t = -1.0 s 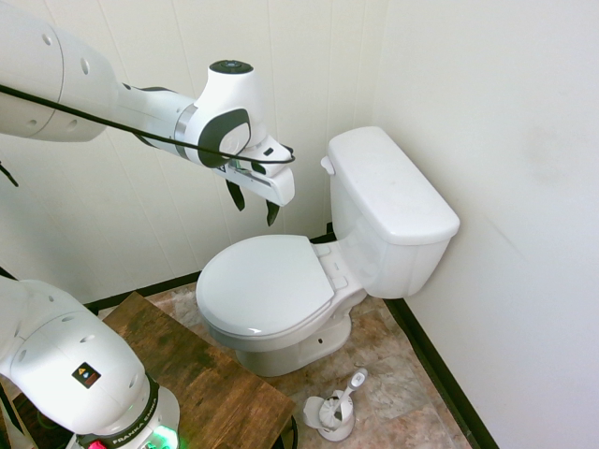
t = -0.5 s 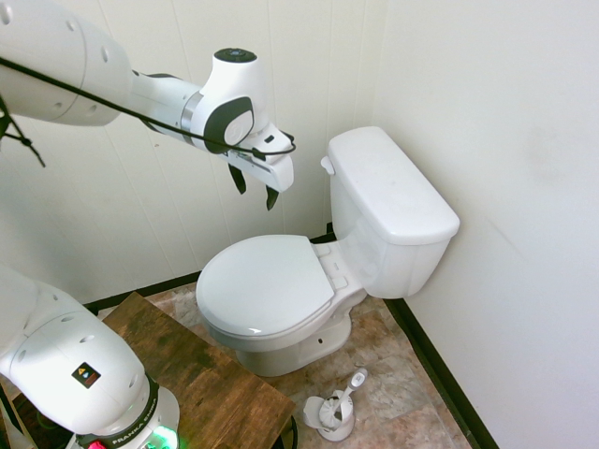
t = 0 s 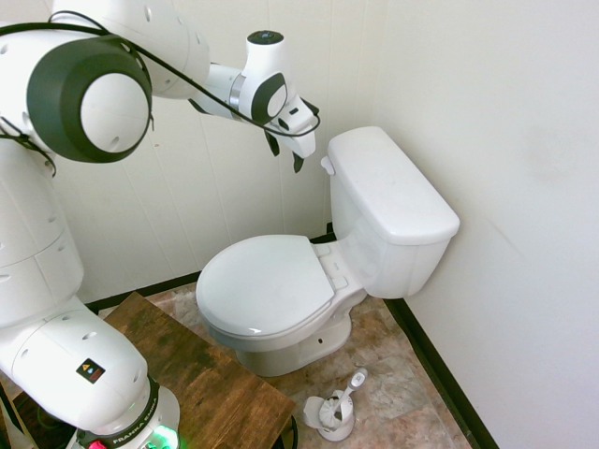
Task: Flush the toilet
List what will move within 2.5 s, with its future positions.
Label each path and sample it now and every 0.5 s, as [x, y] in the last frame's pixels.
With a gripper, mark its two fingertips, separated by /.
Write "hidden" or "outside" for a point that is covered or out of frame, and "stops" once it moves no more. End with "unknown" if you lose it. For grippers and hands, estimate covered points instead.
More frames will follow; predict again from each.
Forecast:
robot gripper: [276, 155]/[297, 172] [299, 150]/[317, 167] [314, 148]/[325, 159] [319, 152]/[326, 157] [322, 157]/[325, 159] [323, 163]/[326, 165]

